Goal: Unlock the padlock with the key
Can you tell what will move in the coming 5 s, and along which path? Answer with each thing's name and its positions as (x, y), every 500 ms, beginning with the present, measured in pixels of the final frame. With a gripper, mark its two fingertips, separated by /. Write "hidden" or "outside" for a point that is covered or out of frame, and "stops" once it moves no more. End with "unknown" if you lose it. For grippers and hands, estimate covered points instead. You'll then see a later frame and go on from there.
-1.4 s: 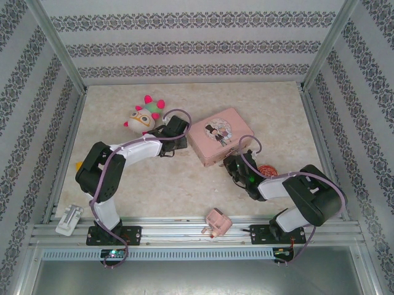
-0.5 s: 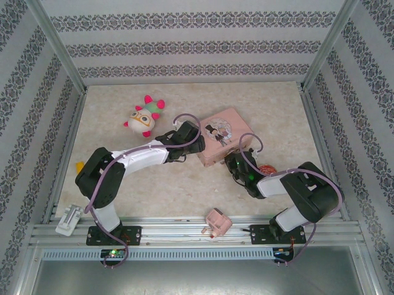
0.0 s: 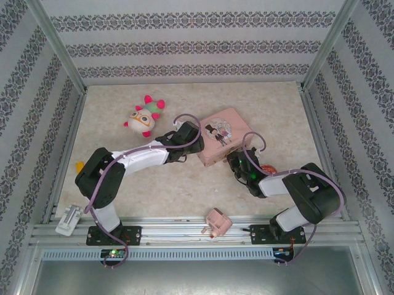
pink tin box: (220, 136) (220, 136) (220, 136) (220, 136) (220, 136) (220, 136) (215, 137) (206, 139) (197, 140) (194, 139) (191, 135)
brass padlock: (230, 157) (231, 159) (233, 161) (235, 163) hidden (257, 125) (252, 129) (242, 136) (233, 143) (229, 138) (228, 132)
small silver key: (225, 161) (227, 162) (228, 164) (230, 165) (250, 157) (258, 138) (251, 134) (242, 141) (233, 148) (229, 142) (228, 137)
robot's left gripper: (187, 145)/(199, 143) (187, 144)/(198, 143) (185, 143)/(193, 141) (165, 141)/(173, 139) (164, 135)/(183, 129) (169, 143)/(189, 137) (179, 143)/(197, 137) (184, 143)/(198, 137) (171, 134)/(185, 127) (167, 136)/(182, 128) (163, 134)/(179, 125)
robot's right gripper: (230, 155)/(231, 156) (236, 154)/(237, 155) (237, 155)/(238, 156) (235, 159)/(235, 160) (254, 149)/(255, 151) (263, 124)/(264, 124) (254, 127)/(256, 128) (244, 134)/(245, 134) (231, 141)/(232, 142) (227, 135)/(228, 135) (224, 128)/(226, 128)

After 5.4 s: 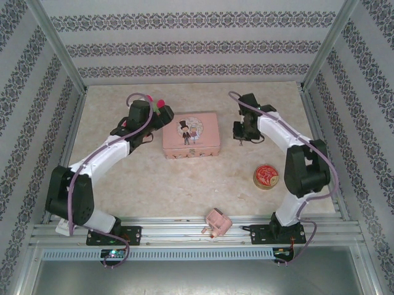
brass padlock: (241, 139) (239, 146) (238, 152) (237, 158) stops
small silver key: (241, 144) (239, 152) (238, 160) (237, 167) stops
robot's left gripper: (152, 123)/(169, 113) (136, 133)/(154, 123) (134, 136)/(151, 125) (126, 134)/(144, 123) (115, 134)/(134, 123) (97, 143)/(120, 134) (102, 141)/(125, 137) (113, 137)/(135, 136) (114, 143)/(135, 142) (122, 136)/(141, 138) (122, 135)/(142, 138)
robot's right gripper: (239, 138)/(240, 138) (233, 161)/(234, 161) (230, 161)/(234, 162) (239, 153)/(247, 153) (238, 150)/(247, 151) (253, 145)/(276, 148) (262, 139)/(285, 143) (267, 132)/(290, 135) (265, 132)/(288, 135) (261, 137)/(283, 138) (256, 134)/(276, 135)

